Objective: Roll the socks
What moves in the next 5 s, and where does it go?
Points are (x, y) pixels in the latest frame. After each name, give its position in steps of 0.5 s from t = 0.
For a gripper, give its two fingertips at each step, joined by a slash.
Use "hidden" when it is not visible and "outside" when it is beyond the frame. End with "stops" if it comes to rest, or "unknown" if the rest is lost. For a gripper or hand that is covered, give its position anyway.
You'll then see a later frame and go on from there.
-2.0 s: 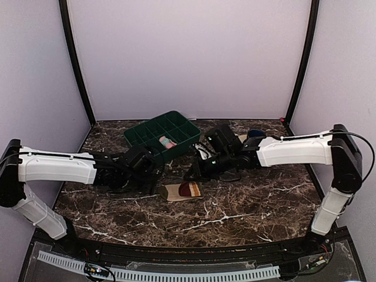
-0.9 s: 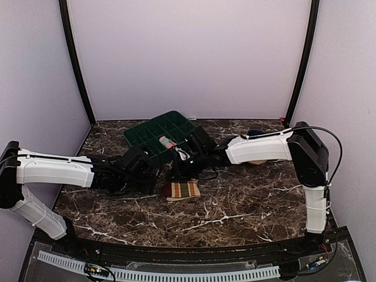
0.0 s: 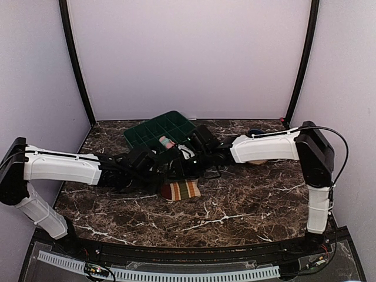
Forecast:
robot's left gripper: (149, 178)/(164, 182) (170, 179)/(184, 184) (166, 185)/(180, 190) (163, 190)/(177, 195) (163, 190)/(177, 195) (163, 190)/(177, 195) (163, 190)/(177, 195) (167, 191)/(179, 197) stops
robot's right gripper: (168, 177)/(177, 177) (185, 171)/(194, 171) (190, 174)/(199, 172) (189, 173)/(198, 171) (189, 177)/(196, 175) (193, 178)/(193, 178) (201, 179)/(201, 179) (204, 175)/(209, 173) (201, 173)/(207, 173) (187, 176)/(191, 178) (193, 189)/(196, 191)

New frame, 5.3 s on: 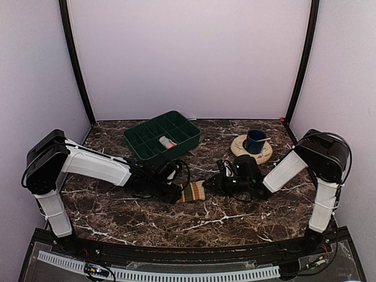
striped socks: (186, 192) (188, 193) (191, 194) (199, 197) (197, 200) (188, 201) (182, 201) stops
robot's left gripper: (169, 192)/(181, 198) (169, 192)/(181, 198) (175, 191)/(185, 200) (181, 187)/(191, 200) (176, 182)/(189, 194) (166, 181)/(180, 191) (150, 180)/(167, 187) (141, 171)/(162, 171) (143, 174)/(162, 172) (147, 181)/(162, 182) (154, 189)/(169, 196)
robot's right gripper: (203, 184)/(207, 187) (206, 172)/(211, 174) (202, 175)/(208, 174) (211, 192)/(217, 191) (207, 202)/(214, 201) (194, 211)/(201, 210) (182, 208)/(190, 205) (199, 161)/(224, 150) (190, 153)/(209, 140) (189, 194)/(201, 177) (193, 223)/(199, 203)

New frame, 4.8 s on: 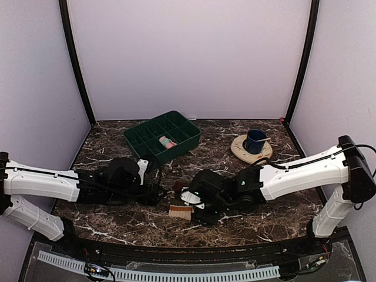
robot's left gripper: (151, 188)/(166, 193) (148, 191)/(164, 199) (142, 189)/(158, 196) (140, 188)/(156, 194) (138, 188)/(155, 194) (138, 189)/(154, 196) (145, 193)/(159, 202) (151, 195)/(165, 209) (158, 199)/(172, 217) (165, 199)/(178, 218) (172, 202)/(181, 218)
robot's right gripper: (193, 219)/(201, 199) (189, 224)/(193, 204) (189, 226)/(190, 210) (190, 225)/(190, 215) (187, 220)/(187, 217) (187, 217)/(187, 217) (186, 215)/(186, 215) (186, 213)/(186, 213) (187, 215)/(187, 215) (189, 217)/(189, 217) (190, 218)/(190, 218)

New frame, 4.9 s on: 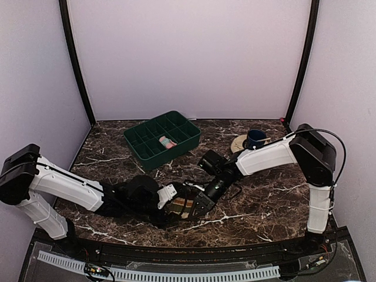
striped socks: (182, 204) (182, 205) (182, 206) (182, 207) (182, 209) (182, 212) (183, 214) stops
robot's left gripper: (171, 202)/(180, 218) (173, 207)/(181, 222) (176, 212)/(180, 220) (178, 218)/(179, 219) (180, 223)/(180, 224) (178, 226)/(178, 227) stops
robot's right gripper: (190, 218)/(190, 218) (191, 217)/(191, 217) (191, 217)/(191, 217) (192, 217)/(192, 217) (193, 218)/(193, 218) (197, 221)/(198, 220) (200, 216)/(201, 215) (208, 204)/(210, 202) (204, 210)/(206, 206) (193, 230)/(195, 222) (191, 233)/(192, 223)

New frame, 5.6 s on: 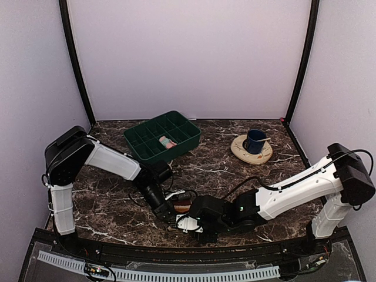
striped socks: (183, 216) (183, 216) (183, 216) (183, 216) (183, 216) (183, 216) (182, 215) (181, 211) (181, 212) (186, 214) (191, 216)
robot's left gripper: (177, 227)/(177, 227) (177, 227)/(177, 227) (177, 227)/(177, 227) (177, 227)/(177, 227) (177, 227)/(177, 227) (177, 227)/(177, 227) (176, 227)/(177, 227) (175, 218)/(178, 220) (171, 206)/(175, 209) (170, 199)/(175, 202) (169, 201)/(173, 206)
robot's right gripper: (190, 234)/(191, 224) (188, 235)/(188, 226) (189, 237)/(189, 228) (187, 234)/(187, 224) (189, 231)/(189, 221) (190, 229)/(190, 220) (188, 223)/(188, 221) (188, 223)/(188, 222) (188, 224)/(188, 223) (194, 229)/(194, 229) (197, 226)/(198, 226)

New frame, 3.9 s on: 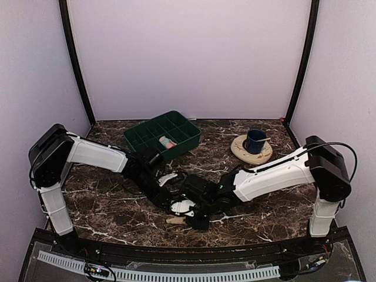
striped socks: (180, 211) (186, 214) (191, 216) (192, 217) (192, 217) (193, 219) (194, 220) (195, 221) stops
robot's left gripper: (171, 207)/(175, 210) (170, 200)/(175, 203) (168, 200)/(172, 205) (175, 208)/(179, 216) (179, 215)/(182, 227) (184, 215)/(186, 227) (187, 220)/(188, 229) (188, 226)/(189, 231) (190, 232)/(190, 234) stops
robot's right gripper: (188, 224)/(188, 223) (192, 230)/(192, 229) (197, 226)/(197, 226) (198, 228)/(198, 227) (199, 228)/(199, 227) (199, 228)/(200, 228) (200, 230)/(201, 230) (201, 230)/(201, 230) (202, 231)/(202, 231) (204, 230)/(206, 228) (209, 226)/(212, 224)

